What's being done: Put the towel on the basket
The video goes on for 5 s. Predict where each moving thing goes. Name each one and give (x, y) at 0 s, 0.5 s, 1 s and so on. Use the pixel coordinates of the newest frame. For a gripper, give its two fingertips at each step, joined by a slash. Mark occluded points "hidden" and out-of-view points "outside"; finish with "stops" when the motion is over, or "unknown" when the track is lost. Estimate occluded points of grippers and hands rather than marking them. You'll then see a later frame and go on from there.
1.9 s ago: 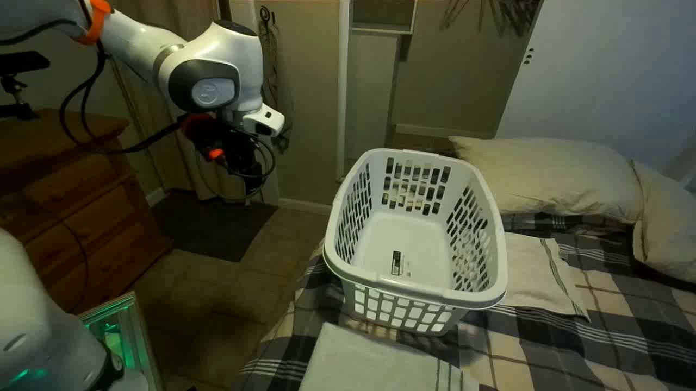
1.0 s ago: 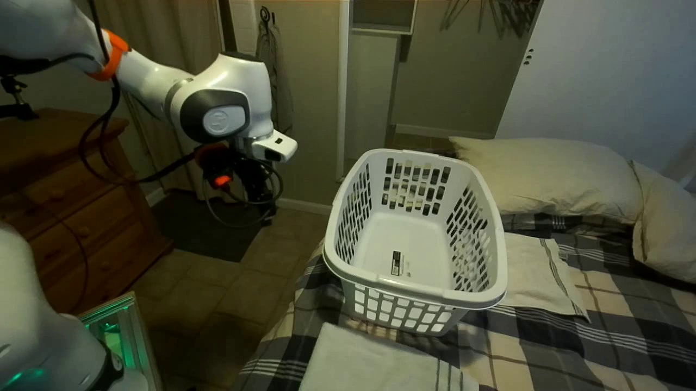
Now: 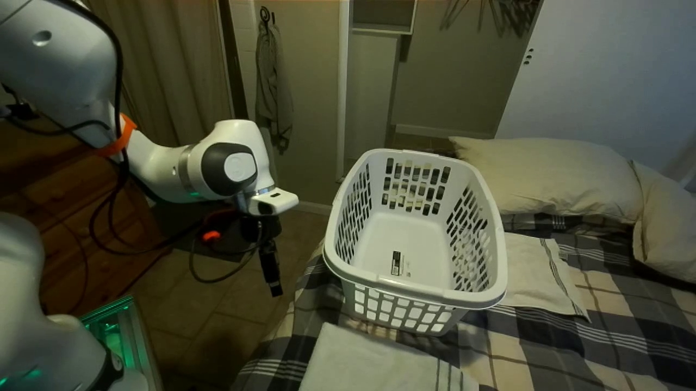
white towel with grey stripes: (381, 369) (381, 369) (381, 369) (381, 369) (381, 369) (381, 369) (380, 370) (382, 370) (387, 370) (391, 369) (395, 368)
gripper: (279, 293)/(277, 275) (277, 300)/(277, 282) (295, 308)/(291, 291) (307, 327)/(302, 308) (329, 325)/(318, 309) (332, 335)/(322, 322) (332, 340)/(329, 336) (324, 347)/(323, 344) (339, 357)/(339, 353) (356, 341)/(356, 338) (364, 342)/(364, 338)

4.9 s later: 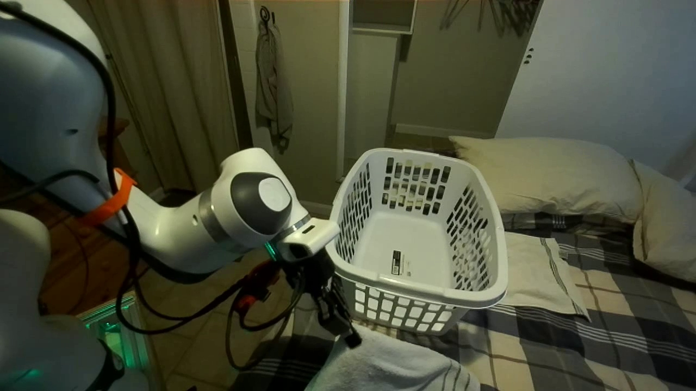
white towel with grey stripes: (391, 369) (403, 364) (409, 345) (416, 324) (422, 303) (426, 291) (430, 279) (434, 270) (432, 291) (430, 311) (430, 313)
gripper: (357, 342)/(357, 338) (393, 336)/(394, 331) (437, 262)/(439, 258) (450, 230)/(452, 226) (429, 228)/(432, 224) (439, 198)/(443, 195) (445, 188)/(449, 185) (444, 178)/(448, 175) (447, 180)/(457, 173) (437, 178)/(460, 158) (432, 169)/(446, 146)

